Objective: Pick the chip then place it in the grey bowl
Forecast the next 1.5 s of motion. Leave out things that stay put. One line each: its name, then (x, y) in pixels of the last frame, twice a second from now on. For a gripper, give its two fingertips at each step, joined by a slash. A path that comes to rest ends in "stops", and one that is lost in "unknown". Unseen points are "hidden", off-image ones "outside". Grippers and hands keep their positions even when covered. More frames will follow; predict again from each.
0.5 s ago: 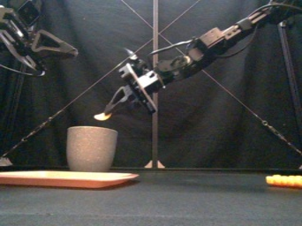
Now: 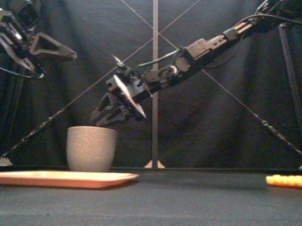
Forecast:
left gripper: (76, 55)/(75, 57) (76, 56)/(75, 59) (75, 59)/(74, 62) (75, 63)/(74, 65)
right gripper: (92, 122)/(98, 125) (129, 89)/(133, 95) (175, 76)/(175, 84) (222, 69)/(219, 78)

